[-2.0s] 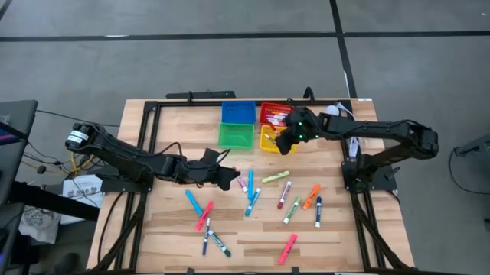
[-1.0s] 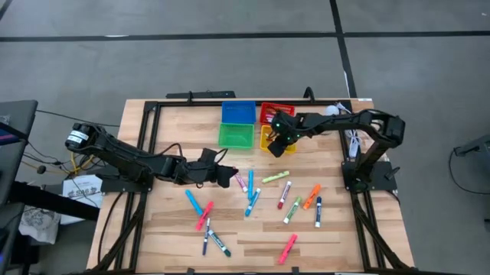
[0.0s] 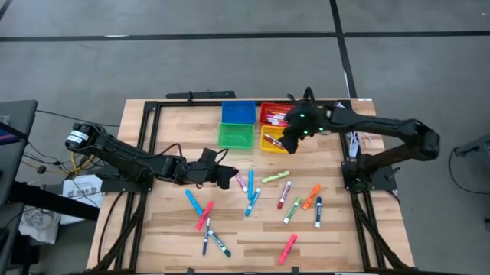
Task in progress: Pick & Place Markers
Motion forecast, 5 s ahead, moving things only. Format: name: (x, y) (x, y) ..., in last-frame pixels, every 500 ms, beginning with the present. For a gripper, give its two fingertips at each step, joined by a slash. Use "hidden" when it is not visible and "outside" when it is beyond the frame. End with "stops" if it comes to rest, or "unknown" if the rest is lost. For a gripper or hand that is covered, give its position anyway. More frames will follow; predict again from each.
robot's left gripper: (234, 168)/(239, 171) (234, 174)/(238, 178) (229, 204)/(232, 208) (228, 214)/(230, 216) (230, 249)/(234, 249) (212, 266)/(218, 264) (209, 256)/(216, 255) (205, 257)/(212, 257) (209, 247)/(216, 247) (203, 244)/(211, 244) (203, 244)/(211, 244)
robot's right gripper: (279, 140)/(282, 135) (289, 156)/(289, 150) (292, 163)/(292, 156) (301, 162)/(301, 156) (325, 152)/(324, 148) stops

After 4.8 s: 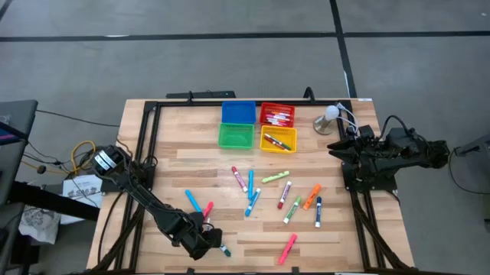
thin blue-capped marker: (206, 237) (206, 237) (206, 237) (206, 236) (207, 235) (208, 234) (208, 233) (210, 225) (222, 201) (240, 176) (247, 169)
robot's left gripper: (203, 245)/(211, 245) (201, 246)/(209, 246) (202, 245)/(210, 245) (203, 244)/(210, 244) (205, 239)/(211, 239) (205, 239)/(207, 239) (205, 239)/(207, 239) (207, 235)/(209, 235) (223, 205)/(225, 205) (244, 180)/(246, 180) (249, 176)/(250, 176)
robot's right gripper: (328, 152)/(327, 148) (328, 150)/(327, 146) (328, 150)/(327, 146) (328, 150)/(327, 146) (328, 150)/(327, 146) (328, 150)/(327, 146) (328, 150)/(327, 146) (327, 151)/(326, 147) (327, 154)/(325, 150) (305, 163)/(303, 155) (278, 164)/(276, 158)

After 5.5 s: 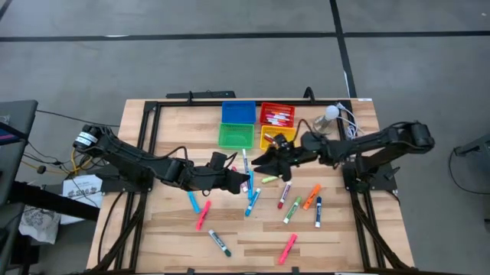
thin blue-capped marker: (247, 169) (247, 170) (247, 170) (247, 170) (251, 166) (264, 149) (275, 133) (276, 134) (276, 137) (276, 141) (277, 142)
robot's left gripper: (249, 176)/(250, 177) (249, 177)/(250, 178) (249, 177)/(250, 178) (249, 177)/(250, 178) (247, 187)/(251, 190) (241, 195)/(245, 202) (239, 189)/(244, 196) (218, 172)/(222, 178) (208, 164)/(212, 169) (208, 158)/(213, 163) (209, 159)/(213, 164)
robot's right gripper: (255, 169)/(252, 164) (244, 175)/(240, 169) (242, 172)/(241, 169) (242, 168)/(242, 168) (244, 167)/(243, 167) (259, 149)/(260, 148) (275, 132)/(275, 132) (277, 130)/(277, 130) (273, 138)/(274, 137) stops

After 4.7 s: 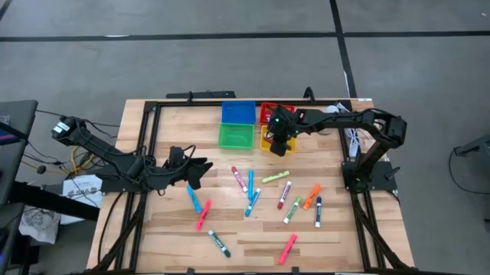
robot's left gripper: (209, 159)/(213, 163) (209, 161)/(214, 166) (209, 161)/(214, 167) (210, 161)/(214, 167) (212, 169)/(215, 175) (211, 169)/(215, 176) (210, 171)/(213, 177) (209, 179)/(211, 187) stops
robot's right gripper: (273, 139)/(274, 137) (275, 136)/(275, 133) (288, 150)/(288, 147) (303, 174)/(303, 171) (319, 178)/(318, 175) (315, 185)/(314, 183) (306, 188)/(306, 185) (300, 193)/(300, 190) (289, 193)/(288, 190) (282, 191)/(282, 182) (281, 189)/(280, 179)

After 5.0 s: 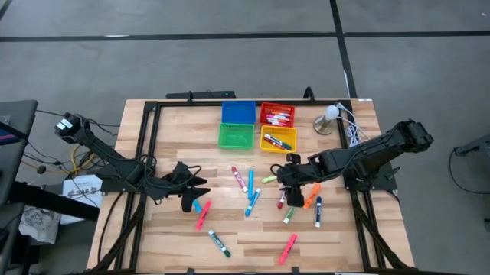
yellow-green highlighter: (275, 176) (275, 176) (275, 176) (275, 177) (274, 176) (273, 173) (255, 177) (240, 175) (231, 171) (225, 166) (226, 162)
robot's left gripper: (208, 182)/(211, 190) (209, 181)/(211, 189) (210, 181)/(212, 188) (210, 179)/(212, 187) (210, 178)/(212, 185) (211, 177)/(213, 184) (213, 171)/(214, 177) (216, 165)/(216, 170) (223, 164)/(224, 169) (224, 170)/(224, 177) (223, 167)/(221, 174)
robot's right gripper: (281, 189)/(280, 179) (281, 184)/(281, 175) (284, 177)/(283, 167) (285, 180)/(283, 171) (285, 178)/(284, 174) (282, 174)/(282, 172) (262, 182)/(262, 180) (247, 183)/(247, 181) (234, 186)/(233, 185) (233, 174)/(233, 173) (234, 174)/(233, 173)

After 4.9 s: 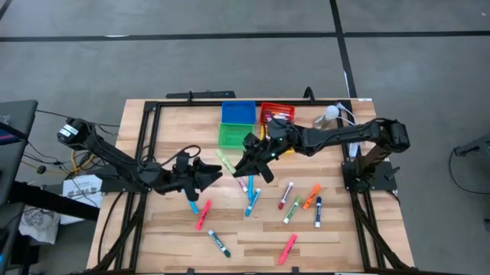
yellow-green highlighter: (227, 163) (226, 160) (225, 157) (225, 157) (225, 156) (226, 156) (227, 157) (226, 149) (227, 128) (229, 106) (234, 98)
robot's left gripper: (223, 167)/(222, 174) (224, 159)/(222, 166) (225, 150)/(224, 157) (229, 150)/(228, 156) (232, 148)/(232, 152) (234, 150)/(233, 152) (234, 151)/(234, 153) (233, 142)/(234, 144) (228, 120)/(229, 121) (235, 104)/(236, 106) (239, 102)/(240, 104)
robot's right gripper: (234, 175)/(233, 173) (232, 173)/(231, 172) (230, 169)/(230, 168) (230, 170)/(230, 169) (230, 169)/(230, 168) (231, 171)/(230, 168) (243, 183)/(240, 176) (244, 176)/(241, 167) (242, 147)/(240, 138) (245, 135)/(244, 127) (267, 120)/(266, 112)

